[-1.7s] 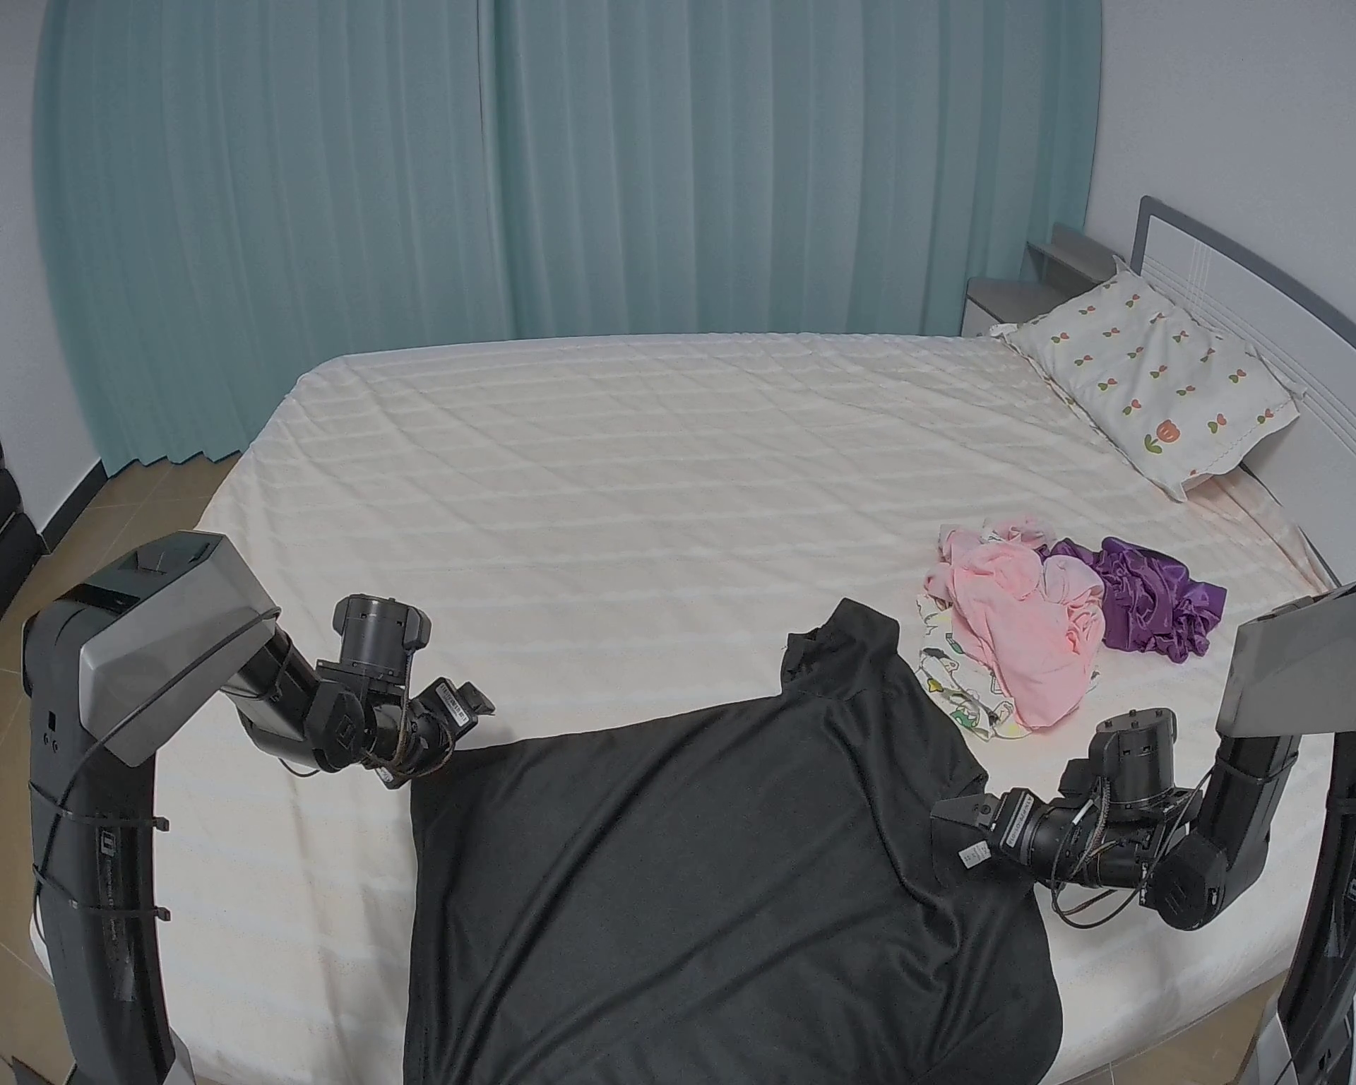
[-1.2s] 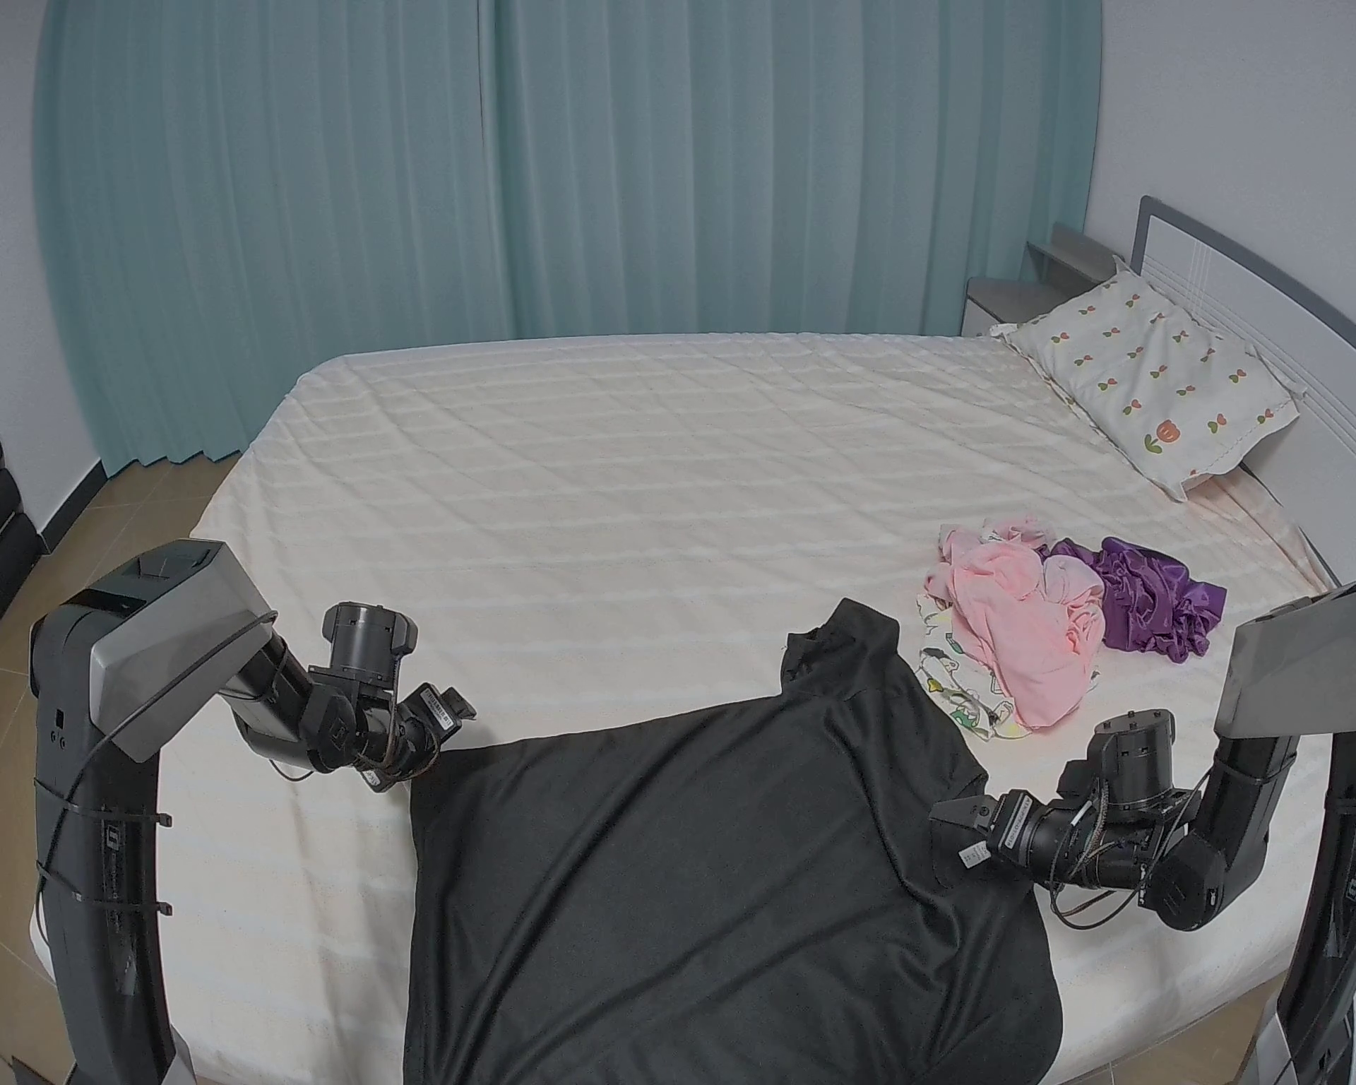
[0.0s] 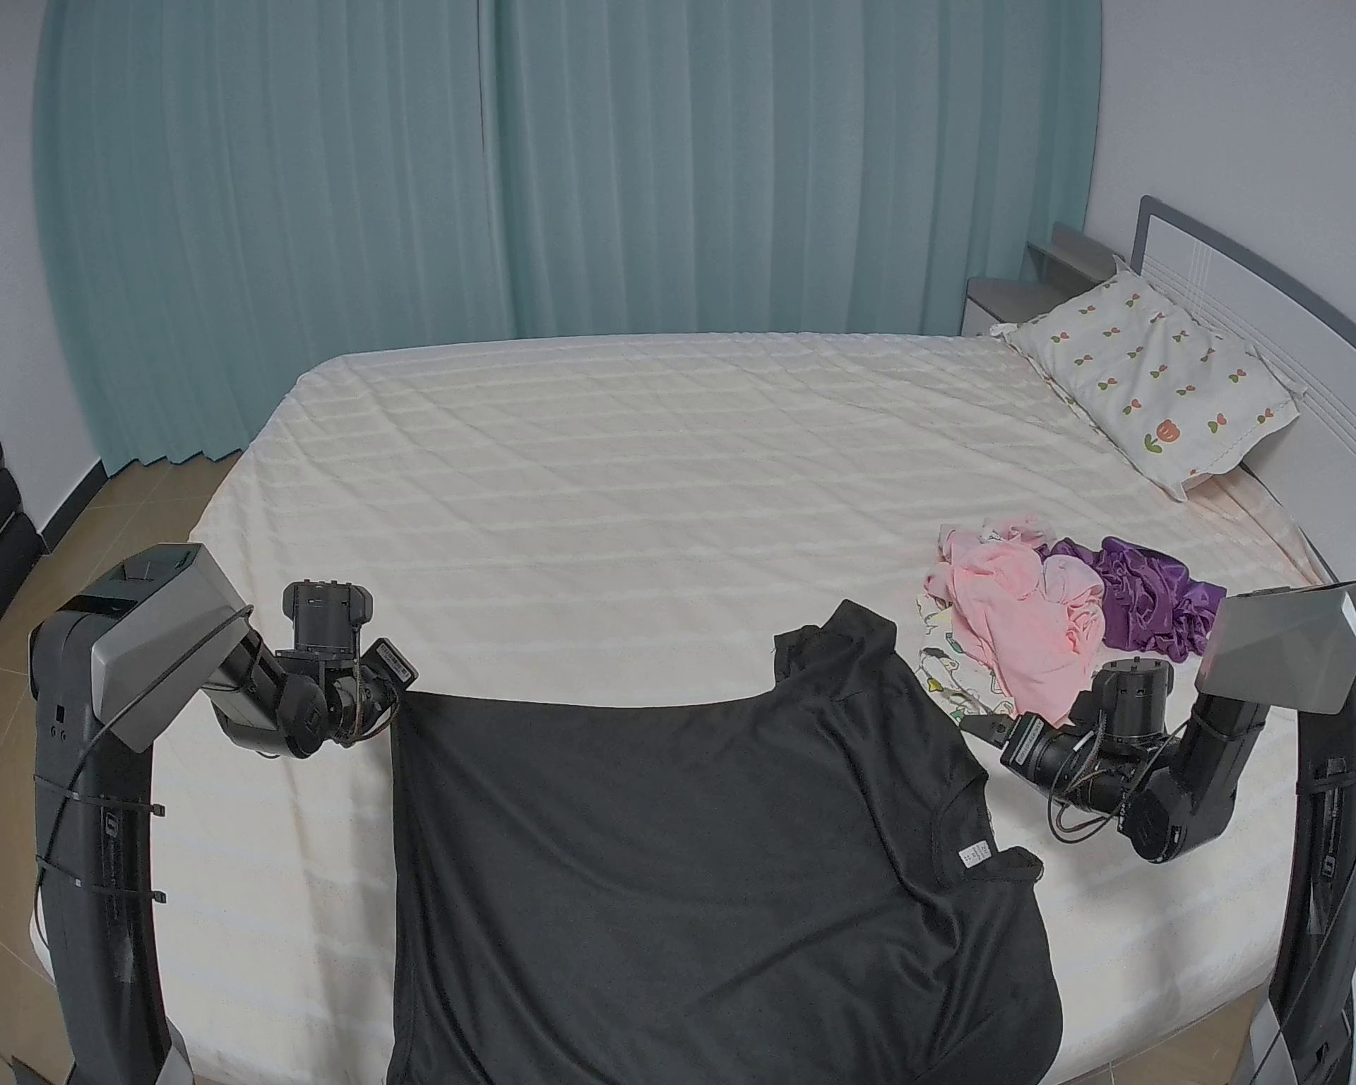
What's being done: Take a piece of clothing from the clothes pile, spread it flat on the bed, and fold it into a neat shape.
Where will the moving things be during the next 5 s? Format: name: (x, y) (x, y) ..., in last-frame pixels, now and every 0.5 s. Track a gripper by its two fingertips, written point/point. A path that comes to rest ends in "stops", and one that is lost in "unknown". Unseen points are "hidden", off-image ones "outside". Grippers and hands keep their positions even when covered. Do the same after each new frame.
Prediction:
robot's left gripper: (388, 686)/(391, 683) (381, 686)/(384, 682) (381, 685)/(384, 682) (383, 679)/(387, 674) (360, 715)/(412, 656) (368, 726)/(415, 660) (377, 739)/(420, 668) stops
robot's right gripper: (965, 720)/(1017, 761) (937, 727)/(980, 756) (975, 707)/(978, 709) (981, 690)/(985, 693) (966, 664)/(1014, 706) (905, 617)/(956, 665) (860, 589)/(921, 628) (866, 651)/(873, 654) (887, 608)/(891, 611) (859, 613)/(922, 640) (888, 673)/(954, 701)

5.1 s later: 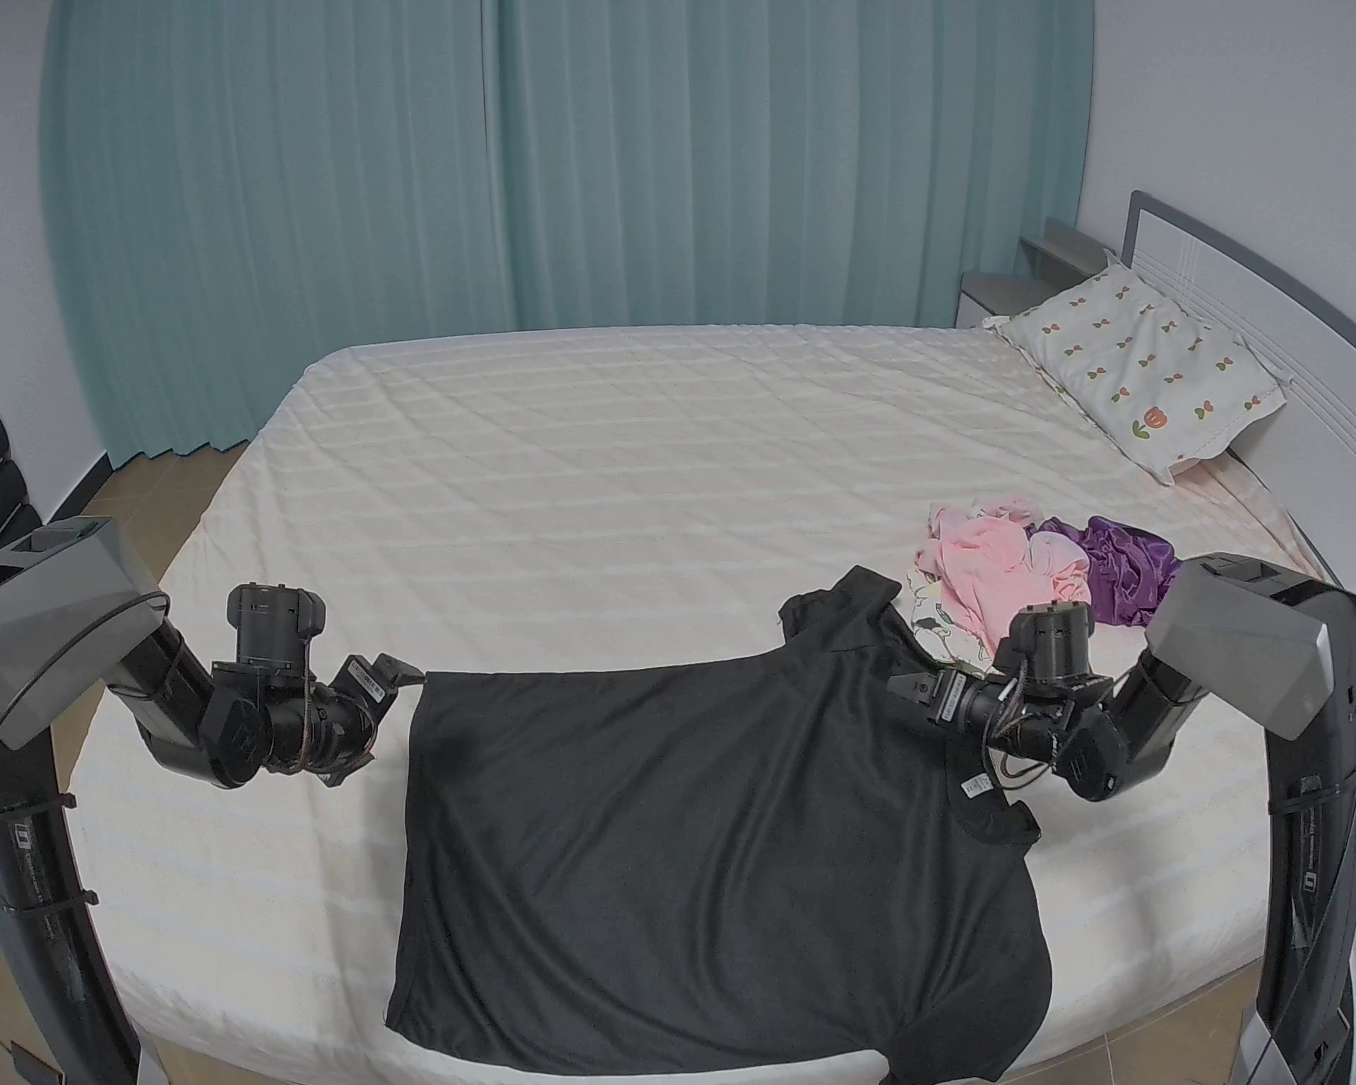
black T-shirt: (731, 848) (733, 778) (729, 754) (729, 754) (727, 756) (725, 755) (729, 748) (733, 741) (733, 729) stops
robot's left gripper: (373, 759)/(424, 685) (370, 908)/(442, 858) (387, 900)/(467, 859) (425, 901)/(435, 897) (403, 933)/(408, 931) (407, 917)/(412, 914) (407, 915)/(412, 913) (412, 887)/(416, 885) (431, 846)/(435, 843) (437, 854)/(442, 851) (436, 859)/(441, 856)
robot's right gripper: (898, 686)/(963, 716) (960, 761)/(1009, 813) (956, 776)/(1004, 830) (952, 779)/(1000, 832) (963, 794)/(1017, 837) (982, 811)/(1040, 843) (984, 790)/(1027, 816) (1021, 744)/(1024, 746) (994, 699)/(1022, 720) (1003, 767)/(1053, 805) (983, 890)/(1045, 912)

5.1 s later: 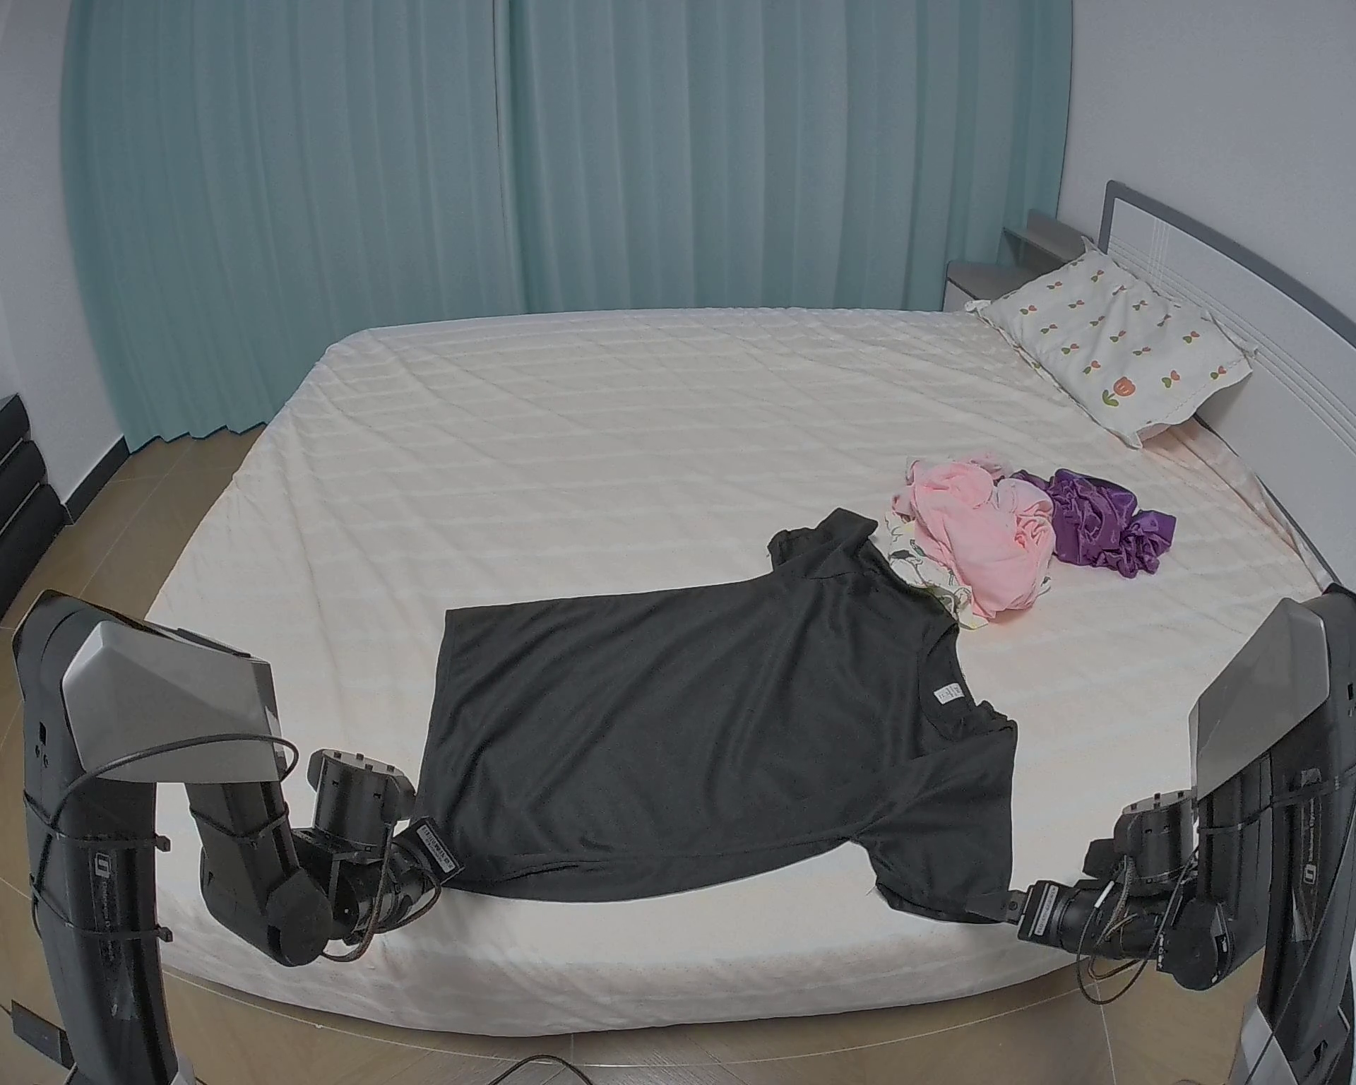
black T-shirt: (733, 729) (733, 729) (733, 729) (733, 729) (733, 729) (733, 729) (735, 729) (733, 737) (731, 740) (725, 752) (717, 779)
robot's left gripper: (436, 859)/(440, 856) (436, 860)/(440, 857) (435, 860)/(439, 857) (435, 860)/(440, 857) (435, 861)/(439, 858) (436, 860)/(440, 857) (435, 863)/(439, 860) (425, 855)/(430, 851) (410, 854)/(415, 852) (398, 915)/(403, 914) (398, 976)/(405, 976)
robot's right gripper: (971, 903)/(1035, 922) (959, 886)/(1022, 907) (997, 906)/(1001, 907) (988, 898)/(1026, 907) (956, 891)/(1019, 907) (980, 904)/(989, 907) (1013, 904)/(1016, 905) (1059, 867)/(1062, 868) (1084, 862)/(1087, 863) (1105, 899)/(1108, 900) (1122, 917)/(1125, 917)

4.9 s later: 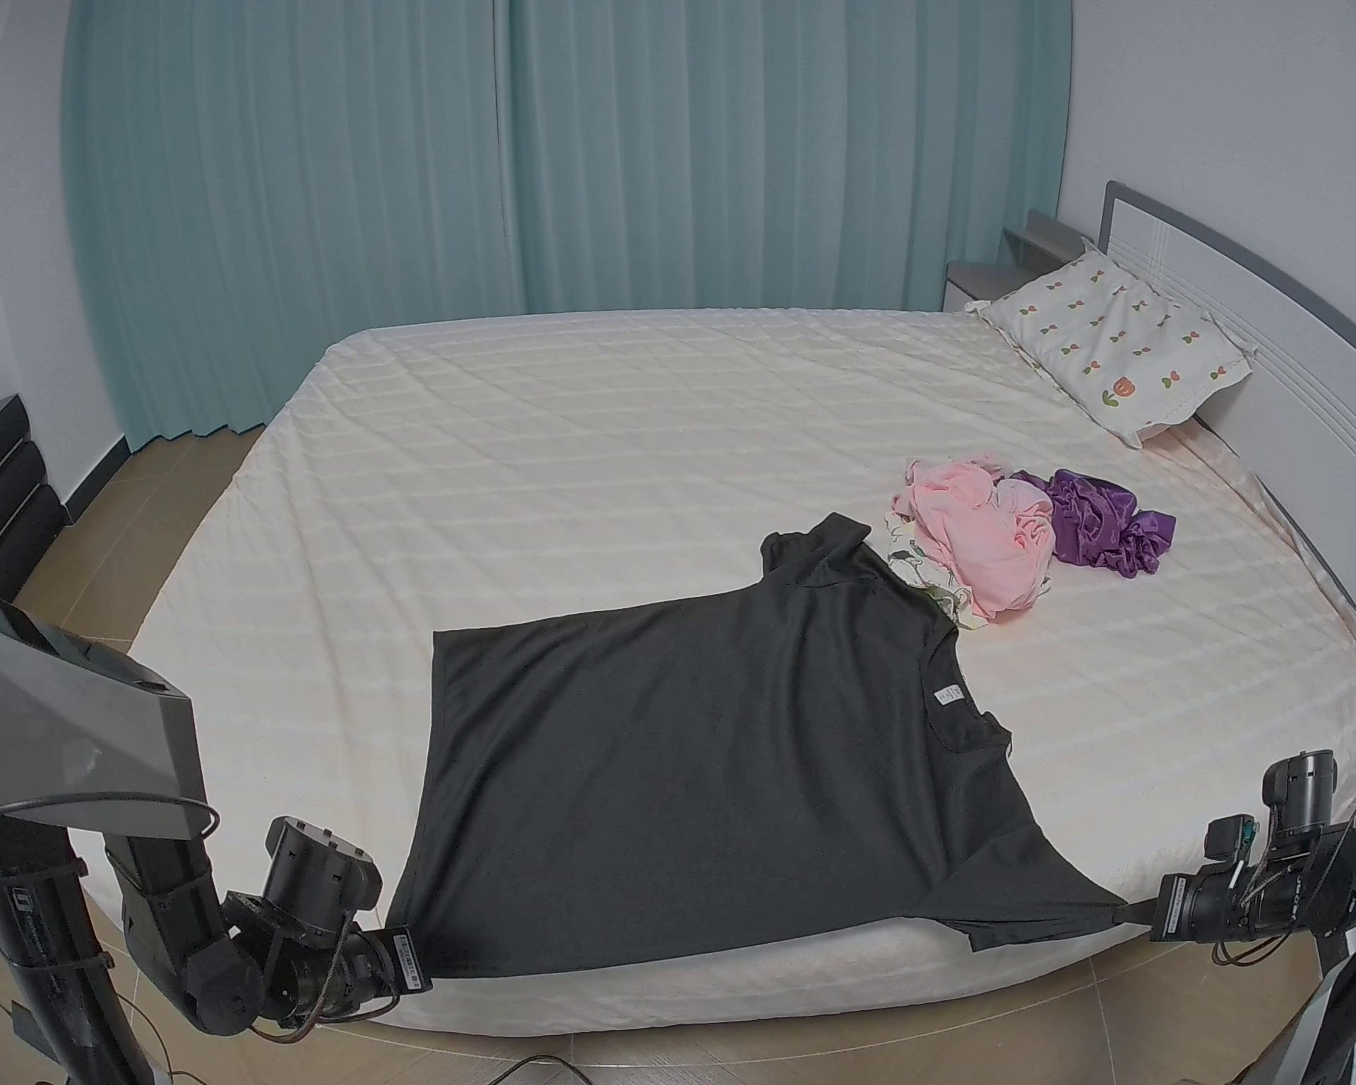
black T-shirt: (720, 773) (706, 799) (716, 761) (717, 759) (718, 757) (719, 751) (720, 747) (720, 744) (720, 742) (719, 742) (720, 763)
robot's left gripper: (400, 962)/(406, 961) (390, 974)/(396, 974) (391, 880)/(396, 878) (365, 874)/(371, 873) (383, 834)/(389, 832) (396, 815)/(401, 813) (403, 794)/(409, 791) (414, 785)/(419, 783) (428, 777)/(432, 774) (391, 800)/(466, 756) (372, 823)/(441, 760)
robot's right gripper: (1121, 911)/(1124, 911) (1126, 910)/(1130, 910) (1124, 797)/(1127, 798) (1094, 775)/(1097, 776) (1086, 754)/(1089, 755) (1082, 702)/(1085, 703) (1065, 699)/(1068, 700) (1041, 679)/(1044, 681) (1018, 677)/(1021, 678) (979, 664)/(1033, 701) (971, 667)/(1011, 741)

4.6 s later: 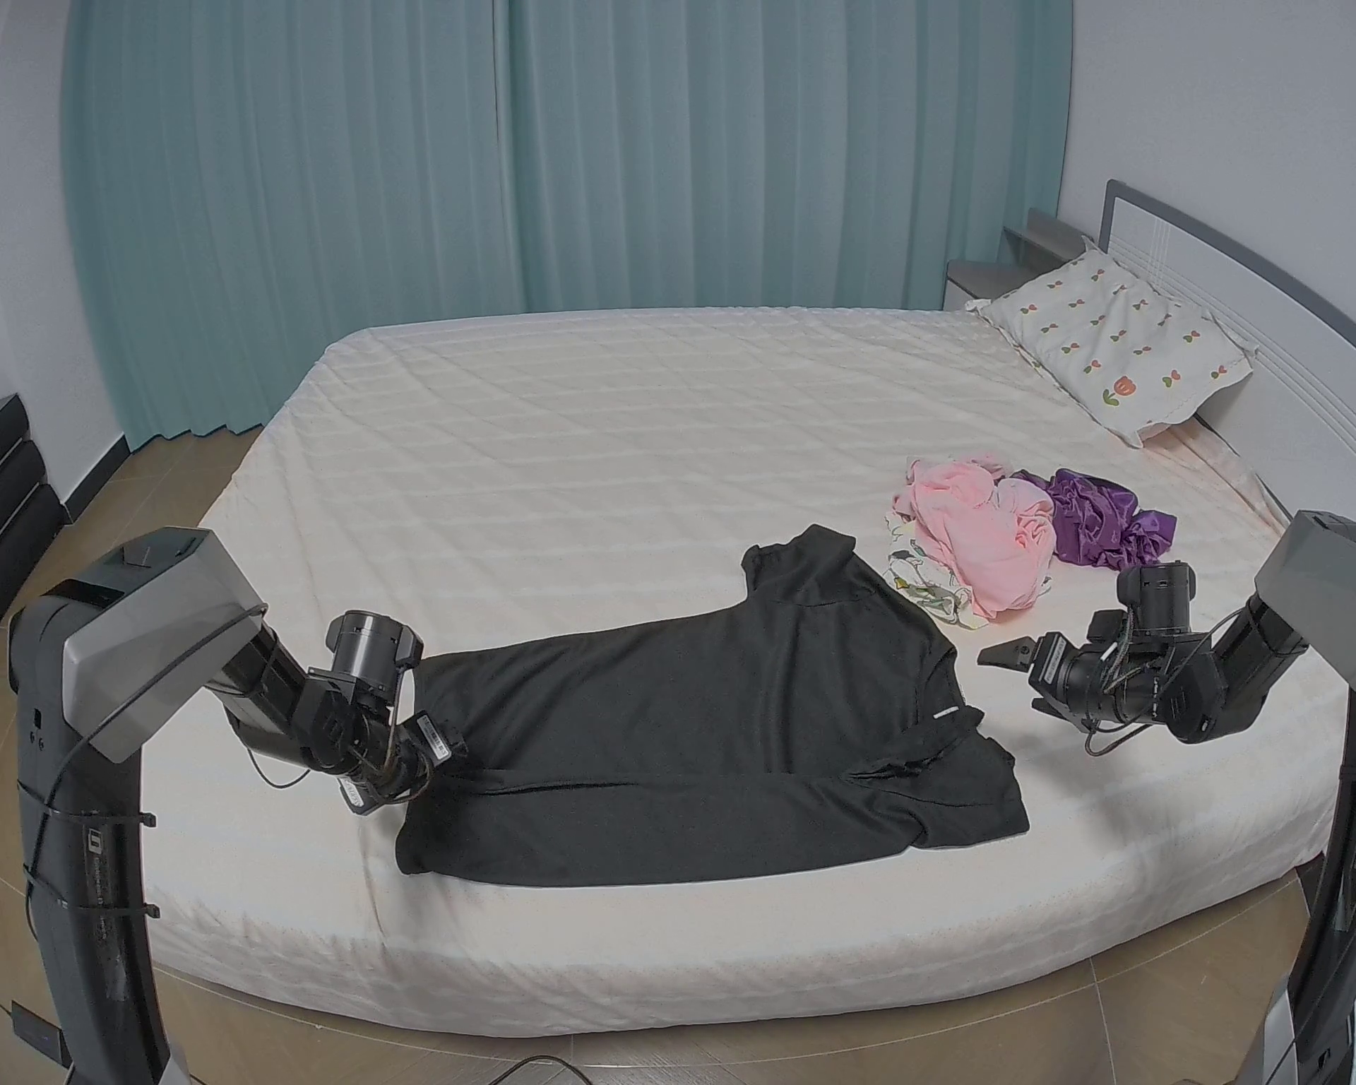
black T-shirt: (718, 742) (721, 769) (723, 795) (739, 813) (775, 818) (775, 818) (773, 778) (763, 772) (755, 774) (747, 777) (742, 780)
robot's left gripper: (385, 795)/(458, 748) (375, 829)/(443, 764) (379, 842)/(446, 776) (378, 850)/(443, 782) (374, 858)/(438, 791) (384, 867)/(450, 800) (394, 872)/(462, 807) (414, 870)/(482, 803) stops
robot's right gripper: (982, 654)/(1033, 702) (964, 677)/(1005, 750) (952, 699)/(995, 768) (958, 730)/(1004, 797) (951, 754)/(1001, 818) (956, 755)/(1007, 819) (965, 739)/(1013, 805) (970, 737)/(1016, 803) (960, 741)/(1008, 806) (947, 748)/(1002, 805) (970, 782)/(976, 788)

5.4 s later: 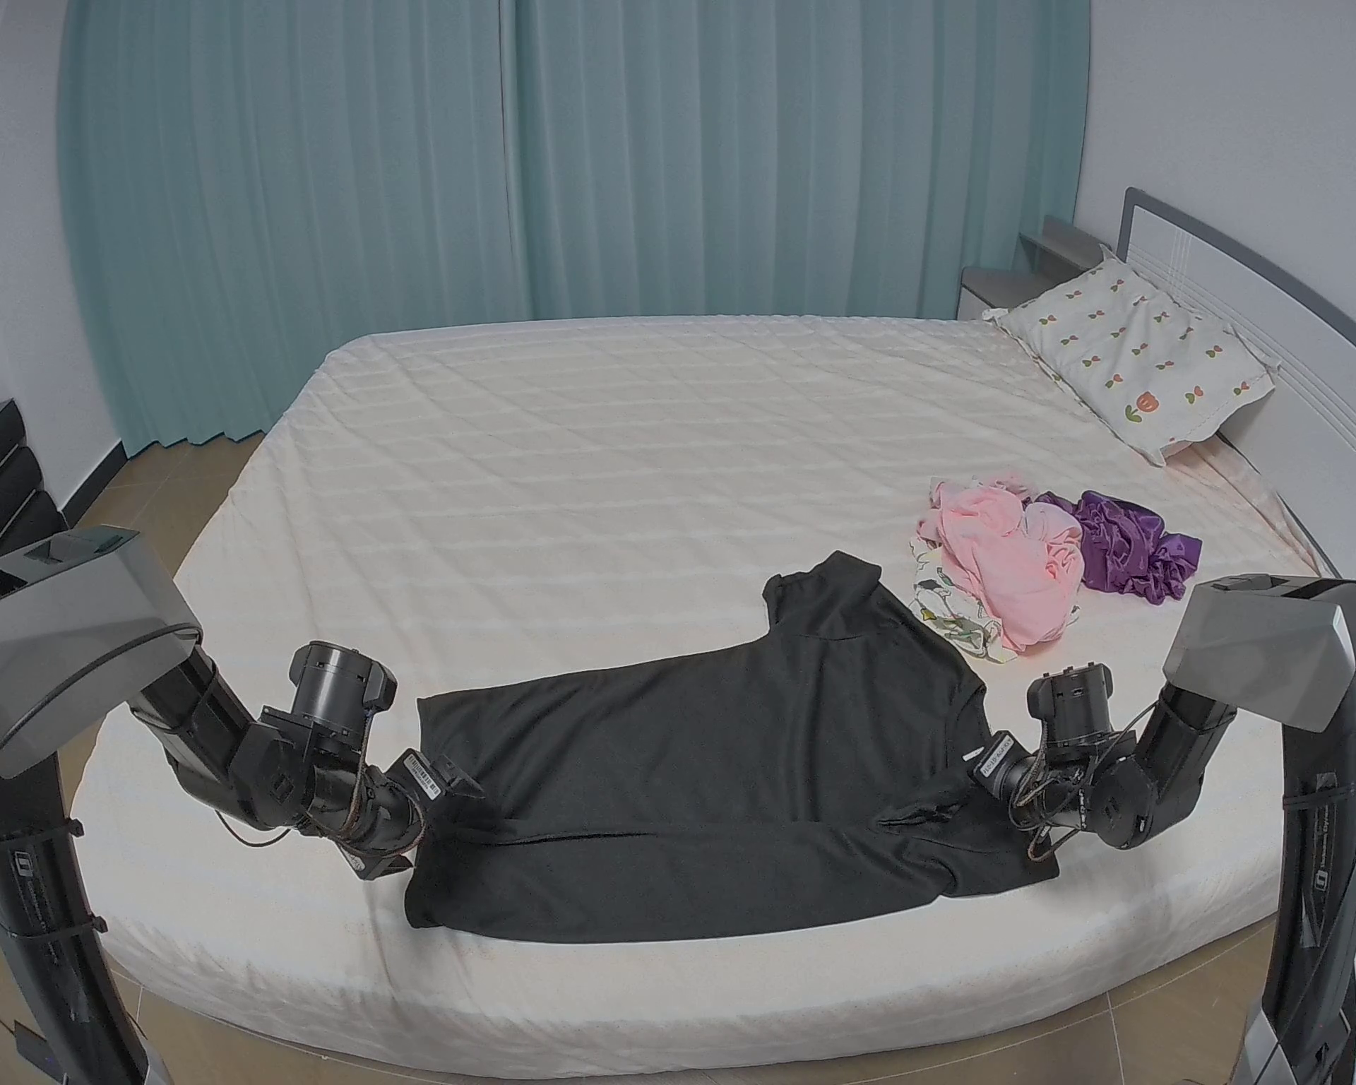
robot's right gripper: (977, 778)/(980, 781) (975, 742)/(1009, 783) (965, 716)/(1015, 773) (964, 710)/(1013, 765) (994, 750)/(996, 753) (1010, 737)/(1012, 740) (1037, 764)/(1040, 767) (1055, 755)/(1059, 758) (1067, 820)/(1073, 823) (1025, 814)/(1096, 851) (998, 781)/(1060, 821)

